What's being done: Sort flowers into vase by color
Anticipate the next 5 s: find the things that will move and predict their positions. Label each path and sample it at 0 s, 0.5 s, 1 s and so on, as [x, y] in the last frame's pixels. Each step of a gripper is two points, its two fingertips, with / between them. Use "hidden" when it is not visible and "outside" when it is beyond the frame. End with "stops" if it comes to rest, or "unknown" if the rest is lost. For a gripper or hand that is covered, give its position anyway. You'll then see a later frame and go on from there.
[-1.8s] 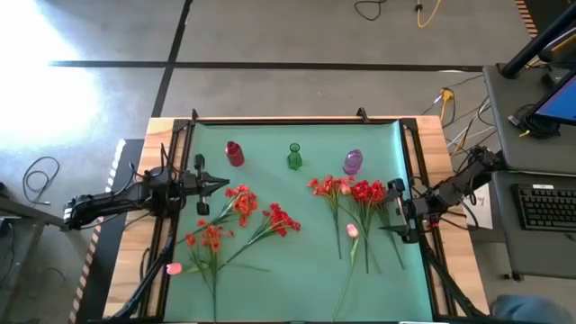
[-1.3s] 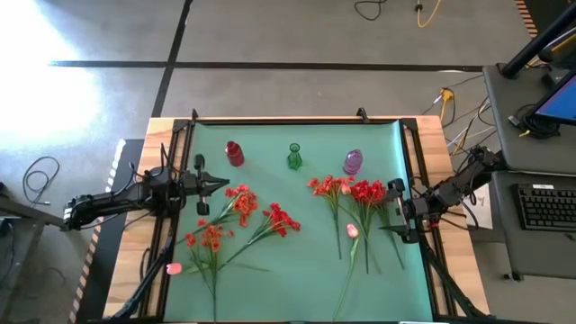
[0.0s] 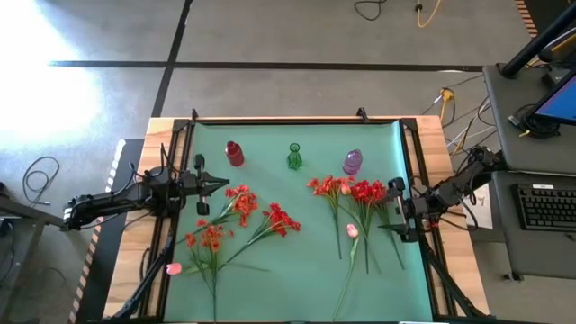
orange-red flower sprig: [332, 200] [332, 200] [332, 200] [332, 200] [332, 200] [332, 200] [332, 200] [332, 200] [326, 196] [317, 190] [307, 184]
robot's left gripper: [229, 182]/[229, 182] [229, 182]/[229, 182] [226, 176]/[226, 176] [226, 171]/[226, 171] [233, 178]/[233, 178] [238, 179]/[238, 179] stops
robot's right gripper: [376, 228]/[371, 207] [374, 218]/[369, 201] [373, 208]/[368, 197] [354, 208]/[358, 196] [343, 211]/[354, 202] [336, 213]/[350, 207] [331, 213]/[345, 206] [324, 214]/[338, 205] [328, 212]/[334, 209] [328, 209]/[328, 209] [311, 191]/[311, 190]

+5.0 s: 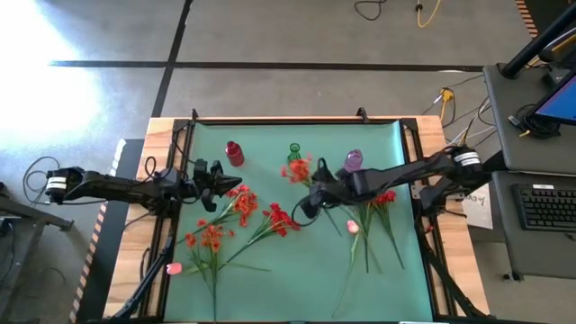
orange-red flower sprig: [307, 184] [308, 156] [309, 128] [310, 101] [302, 108] [298, 126] stops
robot's left gripper: [242, 181]/[242, 181] [243, 181]/[243, 181] [243, 178]/[243, 178] [243, 178]/[243, 178] [243, 177]/[243, 177] [243, 177]/[243, 177] [243, 175]/[243, 175] [242, 171]/[242, 171] [254, 177]/[254, 177] [241, 207]/[241, 207] [243, 228]/[243, 228]
robot's right gripper: [311, 191]/[311, 190] [284, 149]/[285, 148] [307, 111]/[307, 110] [304, 113]/[305, 113] [299, 121]/[299, 120] [293, 131]/[299, 125] [296, 146]/[304, 135] [312, 159]/[321, 147] [326, 177]/[336, 167] [329, 200]/[338, 191] [332, 215]/[340, 205]

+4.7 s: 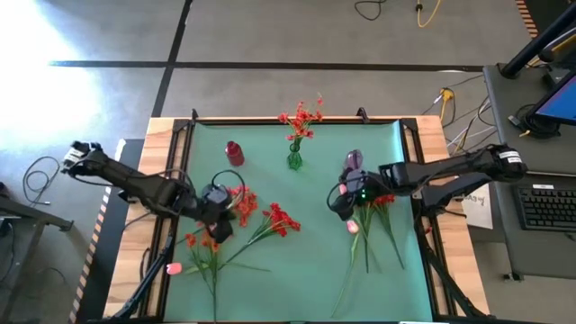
deep red flower sprig: [269, 229] [269, 229] [269, 229] [269, 229] [269, 229] [269, 229] [290, 220] [311, 211] [327, 192] [332, 167] [337, 142]
robot's left gripper: [235, 218]/[235, 218] [252, 234]/[252, 234] [258, 233]/[263, 244] [258, 227]/[265, 242] [259, 226]/[265, 238] [262, 231]/[264, 234] [270, 229]/[270, 230] [294, 217]/[294, 217] [334, 181]/[334, 181] [352, 153]/[352, 153] [350, 137]/[350, 137]
robot's right gripper: [331, 208]/[340, 199] [333, 218]/[341, 208] [335, 224]/[341, 212] [342, 229]/[348, 217] [353, 238]/[357, 226] [360, 245]/[359, 232] [379, 255]/[368, 240] [392, 266]/[377, 250] [403, 278]/[385, 260] [402, 280]/[383, 261] [397, 277]/[379, 257]

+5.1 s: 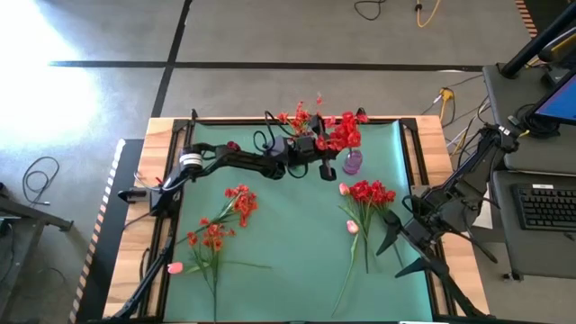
deep red flower sprig: [338, 137] [341, 130] [350, 133] [353, 133] [355, 133] [354, 139] [355, 145] [358, 147] [360, 147] [357, 147] [354, 147]
robot's left gripper: [351, 138]/[351, 138] [348, 130]/[348, 130] [354, 127]/[354, 127] [355, 131]/[355, 131] [356, 132]/[357, 133] [355, 133]/[360, 137] [351, 133]/[364, 144] [352, 134]/[366, 146] [356, 140]/[367, 154] [346, 141]/[356, 157] [340, 137]/[349, 154]
robot's right gripper: [395, 276]/[378, 256] [394, 274]/[377, 254] [395, 274]/[378, 254] [395, 274]/[378, 254] [395, 274]/[378, 254] [395, 274]/[378, 254] [395, 274]/[378, 254] [393, 272]/[377, 252] [391, 270]/[375, 249] [390, 269]/[375, 248] [382, 260]/[370, 239]

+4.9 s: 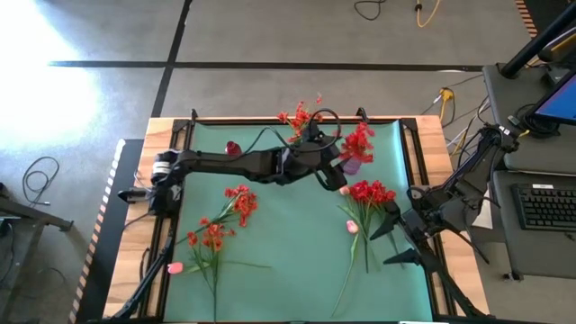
orange-red flower sprig: [212, 254] [212, 254] [212, 254] [212, 254] [212, 254] [212, 254] [212, 254] [212, 253] [212, 253] [217, 250] [249, 257]
robot's left gripper: [341, 138]/[351, 154] [302, 175]/[308, 195] [248, 231]/[255, 250] [223, 259]/[238, 269] [217, 276]/[232, 284] [212, 283]/[229, 288] [204, 279]/[219, 283] [206, 277]/[220, 281] [211, 278]/[217, 279] [208, 276]/[208, 276] [239, 282]/[239, 282]
robot's right gripper: [384, 262]/[371, 240] [378, 253]/[368, 232] [369, 251]/[363, 231] [364, 254]/[360, 234] [356, 244]/[354, 226] [354, 256]/[354, 238] stops

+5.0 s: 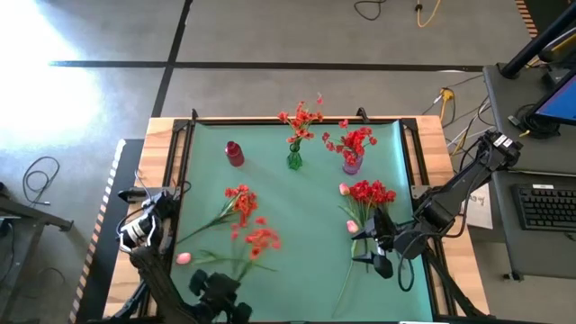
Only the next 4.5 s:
orange-red flower sprig: [249, 257] [292, 256] [335, 256] [326, 253] [314, 248] [301, 242] [256, 214] [245, 212] [249, 209] [255, 204]
robot's left gripper: [239, 282]/[239, 282] [269, 272]/[269, 272] [301, 249]/[301, 249] [320, 267]/[320, 267] [322, 269]/[322, 269] [293, 237]/[293, 237] [261, 216]/[261, 216] [257, 221]/[257, 221] [262, 217]/[262, 217] [265, 201]/[265, 201]
robot's right gripper: [353, 258]/[352, 240] [353, 259]/[352, 240] [354, 262]/[351, 243] [364, 275]/[358, 255] [374, 285]/[366, 264] [352, 258]/[350, 237] [316, 232]/[317, 209] [279, 226]/[283, 199] [261, 233]/[262, 207] [257, 216]/[258, 199]

